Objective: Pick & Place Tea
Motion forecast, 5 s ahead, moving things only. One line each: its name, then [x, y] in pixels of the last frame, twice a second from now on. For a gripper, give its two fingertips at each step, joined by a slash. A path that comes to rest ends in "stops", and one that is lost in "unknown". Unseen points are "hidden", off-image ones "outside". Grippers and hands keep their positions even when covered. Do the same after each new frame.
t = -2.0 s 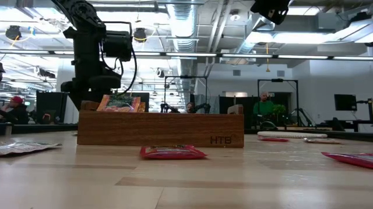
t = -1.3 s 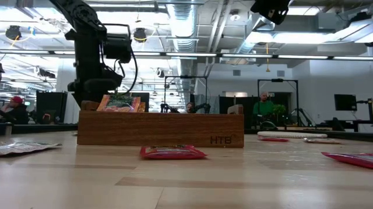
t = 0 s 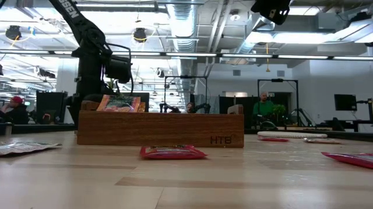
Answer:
robot's left gripper: [81, 134]/[89, 136] [84, 133]/[89, 134] [86, 133]/[88, 133] [88, 134]/[88, 134] [90, 132]/[90, 132] [96, 118]/[97, 119] [90, 123]/[94, 124] [82, 136]/[87, 137] [85, 138]/[89, 138] [86, 138]/[88, 138] [91, 133]/[91, 133]
robot's right gripper: outside/[252, 9] outside/[252, 9] outside/[252, 9] outside/[252, 9] outside/[254, 8] outside/[255, 6] outside/[258, 3] outside stops

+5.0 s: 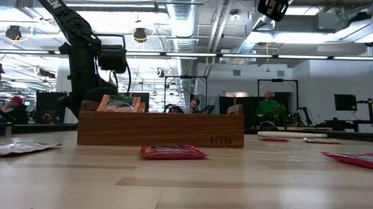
beige tea bag packet: hidden [100, 103] [146, 56] [169, 54] [175, 63] [175, 73] [171, 84] [167, 94] [167, 101] [167, 113] [167, 114]
robot's left gripper: [91, 133]/[91, 133] [96, 103]/[96, 103] [150, 41]/[150, 41] [171, 64]/[171, 64] [174, 56]/[174, 56] [175, 79]/[175, 79] [168, 88]/[168, 88] [166, 89]/[166, 89] [169, 90]/[169, 91] [169, 89]/[169, 92] [172, 55]/[172, 57]

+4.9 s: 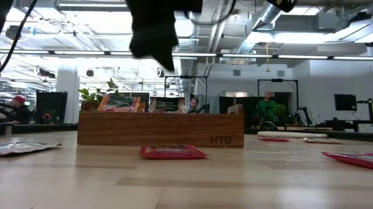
beige tea bag packet: hidden hidden hidden hidden hidden hidden hidden [159, 100] [156, 76] [156, 68] [159, 82]
robot's left gripper: [172, 69]/[172, 72] [157, 55]/[158, 56] [153, 99]/[154, 100] [156, 108]/[158, 108] [151, 123]/[153, 122] [149, 135]/[151, 135] [150, 136]/[151, 137] [150, 125]/[150, 125] [157, 66]/[157, 66] [159, 73]/[159, 73] [176, 71]/[176, 71]

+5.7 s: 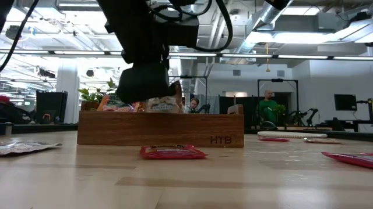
beige tea bag packet: [164, 100] [165, 105] [165, 105] [166, 105] [166, 113] [167, 120] stops
robot's left gripper: [165, 91]/[165, 91] [167, 95]/[167, 95] [167, 96]/[167, 96] [168, 96]/[168, 96] [168, 90]/[167, 98] [144, 45]/[144, 47] [62, 36]/[51, 34] [23, 89]/[14, 92] [24, 60]/[19, 57] [31, 91]/[26, 88] [32, 124]/[19, 123]

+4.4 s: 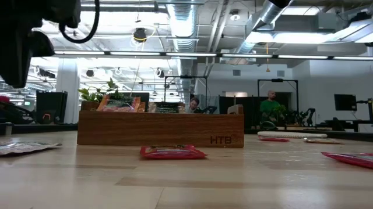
beige tea bag packet: [21, 149] [21, 148] [20, 147] [18, 147] [13, 148] [11, 150] [10, 148] [13, 148] [19, 148] [26, 109] [158, 41]
robot's left gripper: [21, 89]/[17, 86] [37, 119]/[25, 118] [11, 146]/outside outside outside [9, 135]/outside [0, 153]/outside outside [7, 146]/[7, 146] [11, 79]/[11, 79] [143, 24]/[143, 24]

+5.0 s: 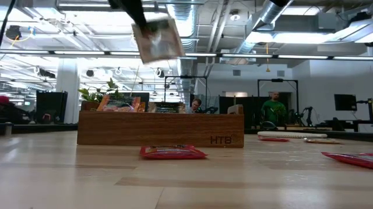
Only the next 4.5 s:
beige tea bag packet: [158, 41] [161, 62] [164, 83] [167, 99] [169, 110] [168, 114] [167, 118] stops
robot's left gripper: [143, 24]/[143, 24] [161, 62]/[161, 62] [155, 67]/[155, 67] [157, 85]/[157, 85] [161, 92]/[161, 92] [161, 92]/[161, 91] [124, 45]/[124, 44] [92, 49]/[94, 46] [72, 72]/[73, 68] [73, 73]/[74, 70]
robot's right gripper: outside outside outside outside outside outside [242, 11]/[242, 18] [230, 85]/[234, 89] [218, 112]/[224, 116] [228, 126]/[234, 128]

